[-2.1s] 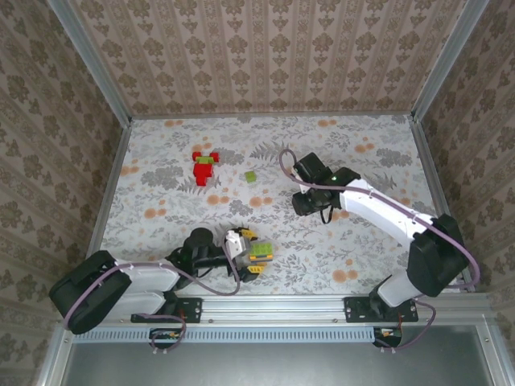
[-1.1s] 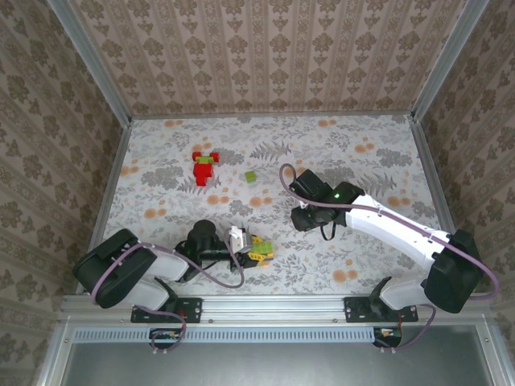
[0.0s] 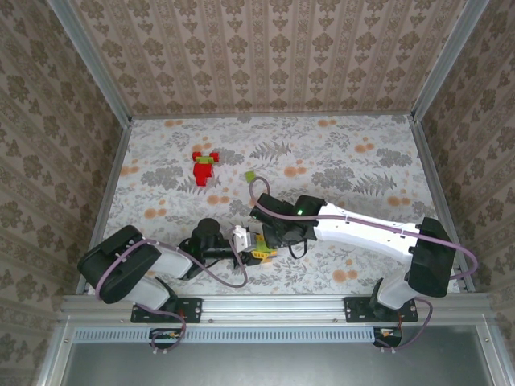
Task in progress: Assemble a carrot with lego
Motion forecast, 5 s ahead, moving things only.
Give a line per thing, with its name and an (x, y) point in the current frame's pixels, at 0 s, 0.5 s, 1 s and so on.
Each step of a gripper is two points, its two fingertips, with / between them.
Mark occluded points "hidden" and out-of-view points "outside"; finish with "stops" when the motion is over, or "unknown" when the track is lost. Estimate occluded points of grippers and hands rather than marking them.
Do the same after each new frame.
green, orange and blue lego stack: (266, 248) (266, 246) (266, 245) (266, 245) (266, 245) (266, 244) (266, 244) (266, 242) (267, 242) (269, 240) (270, 238)
robot's left gripper: (267, 244)/(268, 253) (267, 241)/(269, 251) (268, 240)/(269, 250) (268, 240)/(269, 249) (268, 239)/(269, 249) (268, 239)/(269, 248) (269, 238)/(270, 247) (268, 236)/(270, 248) (264, 231)/(269, 260) (260, 235)/(266, 264) (253, 228)/(264, 255)
robot's right gripper: (273, 239)/(281, 237) (272, 241)/(281, 239) (275, 240)/(284, 239) (273, 240)/(282, 239) (273, 240)/(282, 238) (269, 240)/(285, 237) (270, 241)/(291, 237) (277, 236)/(298, 231) (286, 243)/(308, 237) (293, 244)/(314, 240) (294, 237)/(314, 234)

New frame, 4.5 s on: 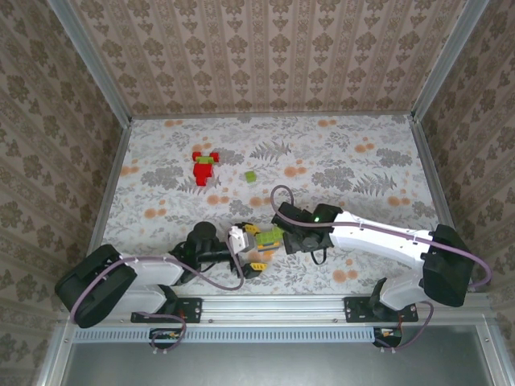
small green lego brick: (250, 176) (250, 176) (250, 176) (250, 176) (250, 176) (250, 176) (250, 176) (250, 176) (250, 176) (252, 177) (262, 175)
robot's left gripper: (260, 235)/(266, 264) (253, 228)/(264, 255) (251, 229)/(263, 254) (251, 228)/(263, 254) (251, 228)/(264, 254) (252, 228)/(264, 253) (252, 226)/(264, 251) stops
robot's right gripper: (293, 244)/(314, 240) (294, 237)/(314, 234) (291, 230)/(310, 227) (285, 219)/(304, 216) (277, 214)/(295, 209) (266, 211)/(284, 204) (248, 164)/(268, 159) (245, 178)/(262, 173) (241, 175)/(256, 172) (245, 175)/(255, 172) (252, 176)/(259, 174)

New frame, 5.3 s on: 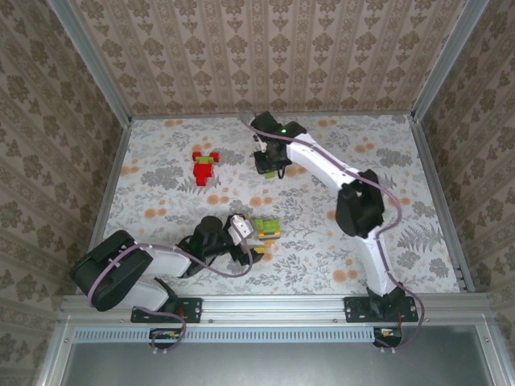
small green lego brick: (270, 173) (295, 191) (311, 205) (310, 212) (300, 217) (291, 220) (284, 220) (276, 221) stops
robot's left gripper: (251, 223)/(264, 247) (256, 218)/(267, 243) (262, 214)/(270, 241) (268, 221)/(272, 235) stops
robot's right gripper: (263, 169)/(271, 167) (296, 187)/(304, 185) (308, 202)/(316, 201) (307, 205)/(315, 204) (297, 212)/(305, 210) (281, 215)/(289, 213) (276, 218)/(283, 215) stops

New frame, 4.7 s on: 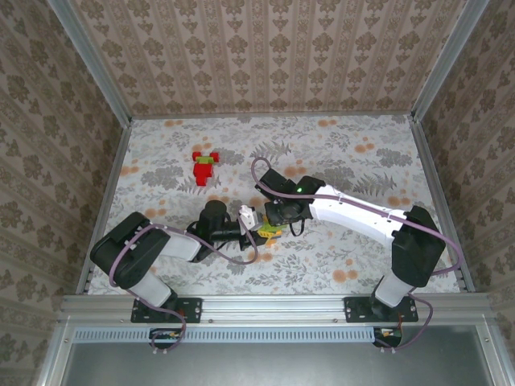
green, orange and blue lego stack: (270, 230) (270, 230) (270, 230) (270, 230) (270, 230) (269, 221) (258, 197) (238, 173) stops
small green lego brick: (275, 223) (277, 222) (278, 222) (280, 221) (281, 221) (279, 211) (267, 181) (246, 155) (247, 157) (245, 161) (245, 162)
robot's left gripper: (270, 224)/(272, 233) (270, 225)/(272, 233) (269, 223)/(272, 234) (267, 219)/(273, 244) (270, 227)/(272, 238) (269, 223)/(271, 231) (254, 191)/(259, 196) (235, 168)/(242, 169) stops
robot's right gripper: (275, 218)/(283, 216) (271, 219)/(285, 216) (270, 218)/(289, 214) (290, 213)/(310, 210) (295, 216)/(312, 213) (297, 214)/(314, 211) (303, 203)/(320, 200) (298, 202)/(314, 198) (293, 205)/(308, 202) stops

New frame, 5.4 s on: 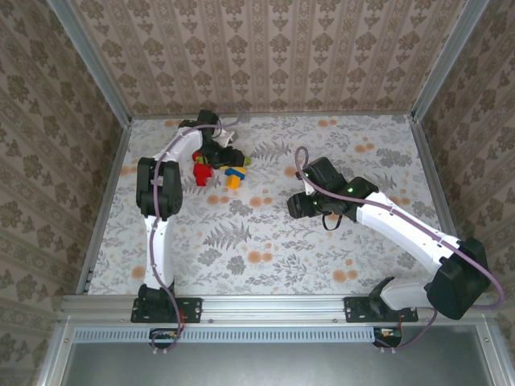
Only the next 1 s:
robot's left gripper: (232, 169)/(242, 167) (228, 169)/(247, 166) (210, 164)/(233, 163)
robot's right gripper: (293, 207)/(308, 204) (293, 207)/(308, 204) (296, 205)/(317, 200)

